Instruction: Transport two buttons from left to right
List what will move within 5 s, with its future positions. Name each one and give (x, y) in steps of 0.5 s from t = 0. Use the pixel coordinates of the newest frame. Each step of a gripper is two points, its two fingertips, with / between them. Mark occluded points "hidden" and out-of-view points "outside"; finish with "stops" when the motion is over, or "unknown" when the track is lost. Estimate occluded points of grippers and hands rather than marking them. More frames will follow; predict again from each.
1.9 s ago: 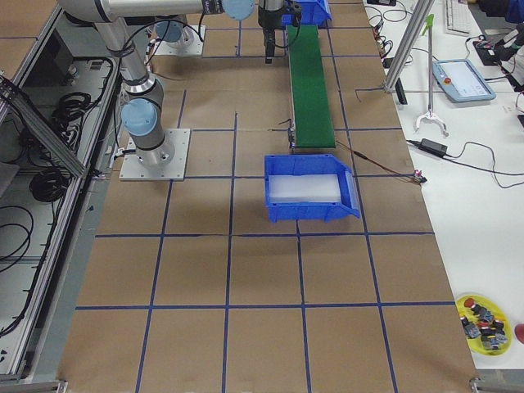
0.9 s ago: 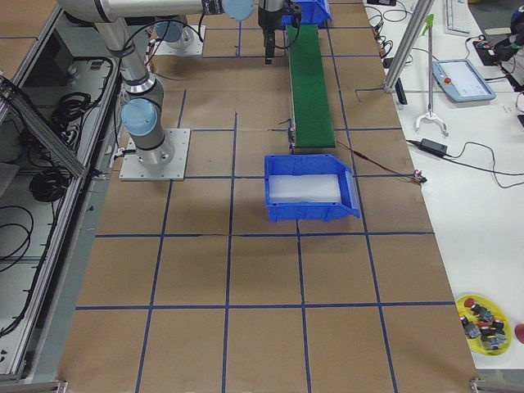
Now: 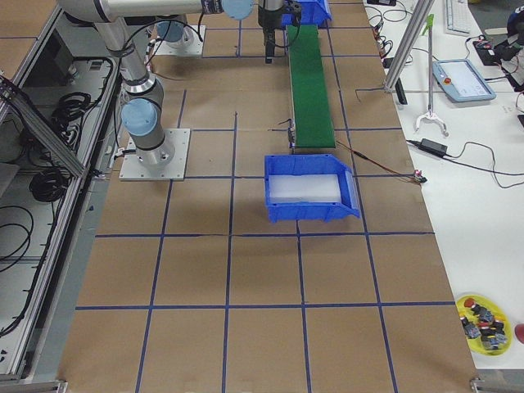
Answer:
robot's left gripper: outside outside outside outside outside outside/(292, 4) (285, 4)/(287, 12) (282, 6)/(283, 13) (284, 10)/(284, 13) outside/(289, 1) outside

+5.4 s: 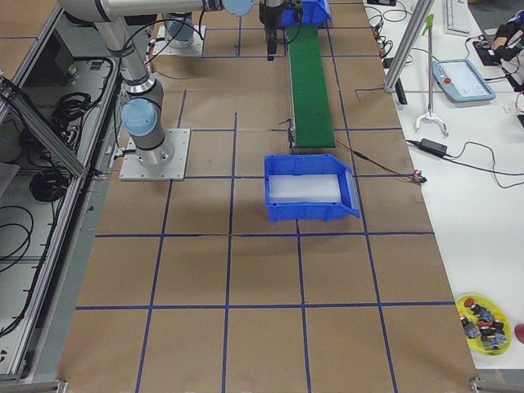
yellow-capped push button: hidden hidden (304, 26) (304, 32) (304, 37) (305, 43) (305, 46) (305, 49) (306, 52) (306, 55) (306, 57)
robot's left gripper: outside (299, 3)/(299, 7) (300, 26)/(300, 31) (301, 34)/(301, 39) (304, 21)/(306, 31) outside/(304, 6) outside outside outside outside (303, 1)/(303, 9)

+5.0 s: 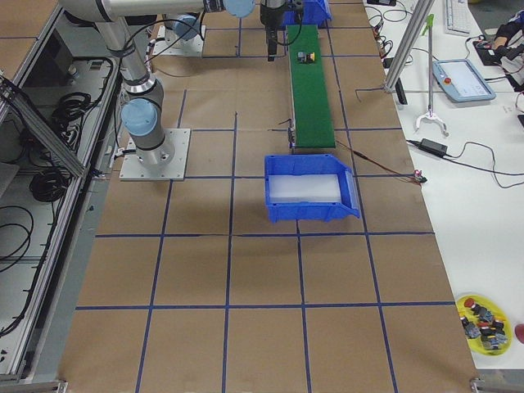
yellow-capped push button: (306, 57) (306, 61) (307, 64) (307, 67) (308, 71) (308, 74) (309, 78) (309, 82) (310, 85) (310, 89) (311, 92)
robot's left gripper: (303, 1)/(303, 9) (304, 6)/(304, 14) (304, 9)/(304, 14) (305, 7)/(305, 11) outside outside outside (308, 4)/(310, 8) (307, 22)/(309, 27) (304, 29)/(306, 33) (307, 15)/(311, 25)
robot's right gripper: (270, 45)/(271, 61) (272, 47)/(273, 64) (277, 48)/(278, 64) (283, 46)/(285, 62) (284, 48)/(286, 64) (284, 48)/(286, 65) (284, 49)/(286, 66) (297, 61)/(300, 77) (306, 73)/(308, 89) (306, 81)/(307, 97) (307, 84)/(308, 101)

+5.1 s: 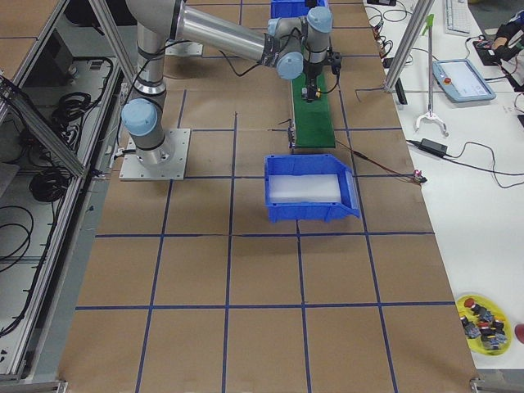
yellow-capped push button: (311, 93) (312, 98) (312, 101) (312, 104) (313, 108) (312, 126) (312, 146) (308, 165) (297, 181) (293, 187) (290, 190)
robot's left gripper: (307, 10)/(312, 20) outside/(304, 1) outside outside outside stops
robot's right gripper: (308, 85)/(309, 102) (316, 88)/(315, 104) (315, 94)/(314, 110) (314, 98)/(312, 113) (311, 104)/(310, 116) (315, 108)/(314, 115) (317, 130)/(317, 140) (304, 168)/(304, 178) (294, 180)/(294, 190) (290, 185)/(290, 195) (287, 186)/(288, 197)

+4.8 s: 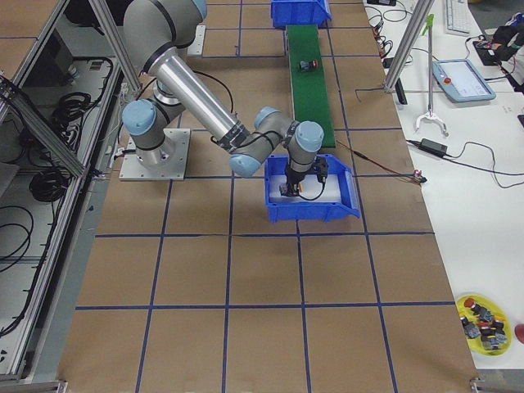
red-capped push button: (309, 66) (309, 69) hidden hidden (310, 81) (311, 83) (311, 87) (312, 91) (312, 94) (313, 98) (313, 102)
robot's right gripper: (288, 187)/(288, 196) (288, 180)/(289, 200) (303, 166)/(304, 187) (317, 129)/(316, 150) (316, 78)/(315, 96) (309, 59)/(310, 75) (305, 66)/(306, 82) (308, 75)/(309, 91) (312, 79)/(313, 95) (317, 86)/(318, 102) (317, 91)/(317, 107)

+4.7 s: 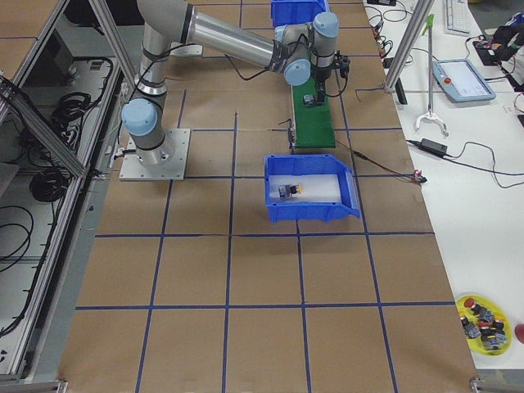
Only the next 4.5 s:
red-capped push button: (313, 100) (313, 104) (314, 107) (315, 109) (317, 107) (316, 131) (314, 159) (314, 175) (316, 181) (318, 188)
robot's right gripper: (317, 89)/(319, 105) (316, 91)/(317, 108) (314, 97)/(314, 113) (311, 104)/(312, 117) (314, 106)/(314, 114) (319, 124)/(319, 133) (311, 161)/(313, 170) (310, 175)/(313, 184) (312, 181)/(314, 191) (314, 187)/(317, 196)

